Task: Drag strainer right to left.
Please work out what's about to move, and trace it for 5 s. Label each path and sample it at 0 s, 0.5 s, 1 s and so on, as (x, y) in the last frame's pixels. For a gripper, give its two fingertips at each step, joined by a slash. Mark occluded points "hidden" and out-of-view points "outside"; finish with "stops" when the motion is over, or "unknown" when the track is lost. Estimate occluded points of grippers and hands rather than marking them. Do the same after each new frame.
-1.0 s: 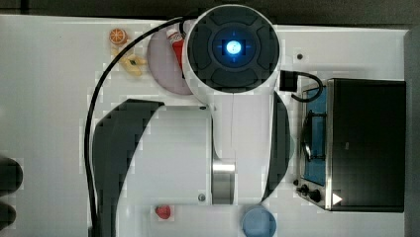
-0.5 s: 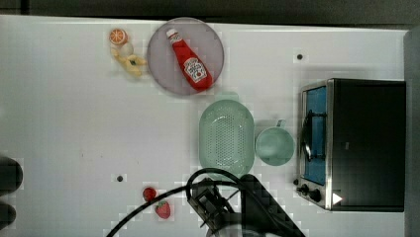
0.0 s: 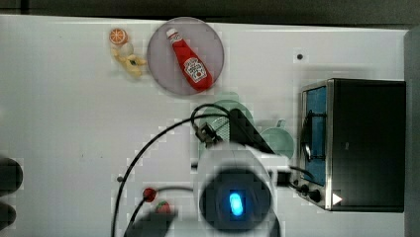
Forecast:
green oval strainer: (226, 140) (226, 140) (226, 140) (218, 141) (214, 139) (197, 140) (179, 141) (160, 138) (140, 134) (120, 136) (104, 135)
gripper: (235, 170)/(211, 138) (225, 171)/(217, 141) (211, 151)/(207, 124) (205, 161)/(201, 135) (194, 156)/(191, 130) (180, 158)/(178, 132) (158, 154)/(157, 128) (142, 152)/(143, 126) (121, 150)/(123, 123) (101, 152)/(103, 125) (81, 153)/(82, 126)

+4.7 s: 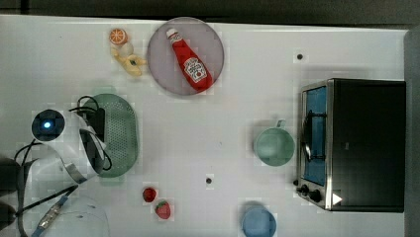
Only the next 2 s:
green oval strainer: (110, 136) (99, 135) (92, 135) (89, 137) hidden
gripper: (92, 151)/(92, 124) (78, 154)/(79, 128) (75, 155)/(77, 128) (86, 156)/(80, 130) (122, 109)/(102, 70)

